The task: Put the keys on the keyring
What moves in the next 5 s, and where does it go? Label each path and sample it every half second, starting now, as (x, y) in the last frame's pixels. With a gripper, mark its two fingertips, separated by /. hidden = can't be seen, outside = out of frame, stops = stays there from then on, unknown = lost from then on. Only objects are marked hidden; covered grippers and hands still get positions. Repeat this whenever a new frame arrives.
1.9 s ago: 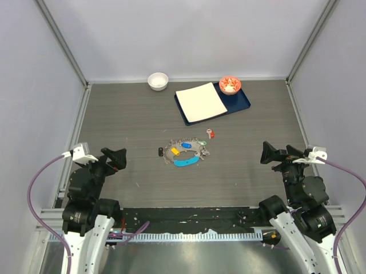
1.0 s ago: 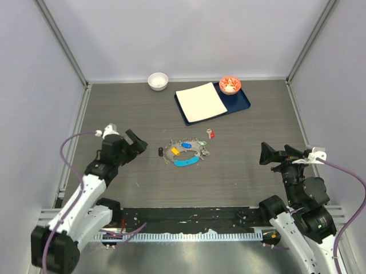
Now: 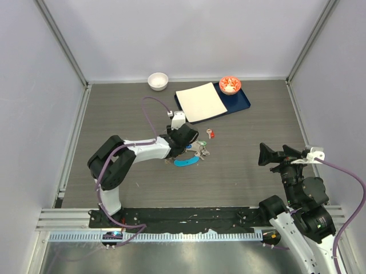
large metal keyring with blue handle and tagged keys: (185, 152) (183, 155) (182, 155) (182, 155) (182, 156) (178, 161) (174, 166) stops
robot's left gripper: (175, 138)/(183, 138) (169, 146)/(177, 145) (150, 145)/(162, 142) (177, 153)/(191, 153) (179, 163)/(194, 163) (150, 165)/(167, 163) (151, 155)/(168, 152) (174, 151)/(181, 151) (170, 154)/(174, 154) (167, 152)/(172, 151) (168, 151)/(171, 150)
robot's right gripper: (262, 143)/(283, 144) (261, 143)/(283, 144) (261, 143)/(282, 144) (260, 143)/(282, 144) (259, 144)/(281, 144) (258, 144)/(279, 144) (230, 146)/(248, 143) stops

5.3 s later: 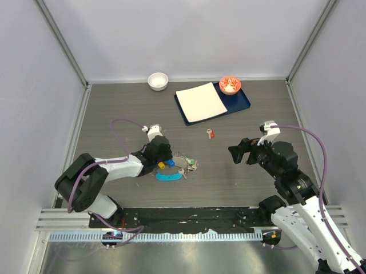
robot's left gripper: (167, 151)/(170, 151) (169, 153)/(171, 152) (171, 153)/(173, 153) (173, 151)/(174, 151) (174, 151)/(174, 151) (170, 150)/(174, 150) (173, 151)/(178, 151) (172, 150)/(175, 150) (173, 151)/(175, 151) (175, 150)/(177, 150) (177, 149)/(178, 149)
robot's right gripper: (229, 148)/(247, 144) (229, 148)/(247, 144) (229, 148)/(246, 144) (228, 148)/(246, 144) (223, 151)/(238, 145) (214, 156)/(226, 149) stops

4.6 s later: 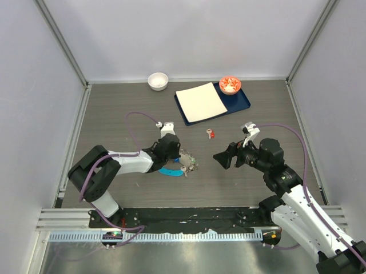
large metal keyring with blue handle and tagged keys: (176, 162) (177, 161) (177, 161) (177, 163) (177, 163) (177, 163) (171, 165) (164, 167) stops
robot's left gripper: (176, 149)/(178, 149) (177, 149)/(179, 149) (180, 148)/(180, 148) (179, 154)/(179, 154) (166, 153)/(174, 154) (144, 153)/(161, 153) (138, 153)/(155, 152) (134, 152)/(151, 150) stops
robot's right gripper: (214, 156)/(227, 149) (214, 156)/(226, 149) (213, 156)/(225, 149) (208, 161)/(219, 154) (195, 157)/(205, 148) (188, 151)/(191, 144) (189, 172)/(194, 165) (175, 181)/(181, 173) (175, 155)/(178, 148) (174, 160)/(176, 154) (173, 160)/(174, 155)

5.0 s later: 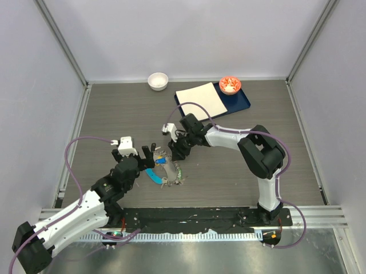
large metal keyring with blue handle and tagged keys: (164, 168) (164, 168) (164, 168) (164, 168) (164, 168) (165, 168) (172, 167) (182, 166) (190, 167) (193, 171) (194, 174)
robot's left gripper: (132, 154)/(151, 152) (132, 154)/(152, 152) (132, 154)/(152, 152) (133, 154)/(152, 152) (134, 154)/(153, 153) (135, 154)/(155, 153) (145, 152)/(162, 157) (164, 153)/(176, 168) (184, 151)/(189, 170) (189, 154)/(191, 165) (192, 161)/(193, 165)
robot's right gripper: (173, 160)/(174, 155) (174, 162)/(175, 158) (177, 165)/(178, 163) (175, 163)/(176, 161) (176, 164)/(176, 163) (176, 162)/(176, 162) (178, 159)/(178, 159) (187, 156)/(187, 156) (196, 153)/(196, 153) (196, 159)/(196, 159) (196, 163)/(196, 163)

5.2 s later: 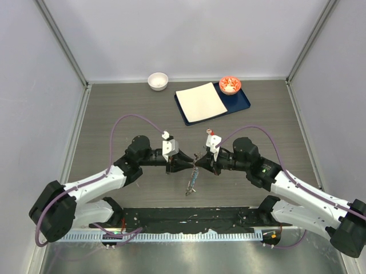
large metal keyring with blue handle and tagged keys: (193, 174) (193, 174) (193, 173) (193, 173) (191, 173) (188, 172) (191, 170) (196, 168) stops
robot's left gripper: (193, 161)/(194, 166) (194, 163)/(194, 166) (194, 166)/(194, 166) (192, 165)/(192, 165) (191, 163)/(191, 163) (185, 164)/(185, 164) (189, 168)/(189, 168) (181, 168)/(186, 171) (167, 159)/(179, 165) (151, 156)/(165, 159) (145, 154)/(160, 157)
robot's right gripper: (195, 163)/(195, 163) (195, 164)/(195, 164) (194, 166)/(195, 162) (198, 156)/(203, 148) (196, 164)/(199, 157) (197, 166)/(202, 159) (207, 157)/(218, 151) (207, 161)/(220, 156) (200, 167)/(212, 159) (188, 168)/(192, 163) (184, 171)/(186, 167)

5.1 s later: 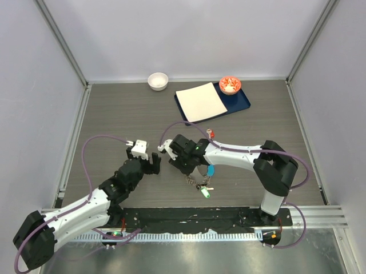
robot's left gripper: (144, 154)/(160, 157) (144, 153)/(160, 156) (142, 153)/(157, 156) (140, 153)/(156, 155) (140, 153)/(156, 155) (141, 153)/(156, 156) (143, 153)/(158, 156) (160, 157)/(172, 166) (178, 168)/(184, 181) (188, 168)/(190, 179) (191, 168)/(192, 173)
robot's right gripper: (184, 172)/(186, 169) (186, 173)/(188, 170) (186, 172)/(187, 171) (188, 172)/(188, 171) (187, 174)/(189, 171) (189, 174)/(190, 173) (191, 173)/(191, 173) (193, 172)/(193, 172) stops

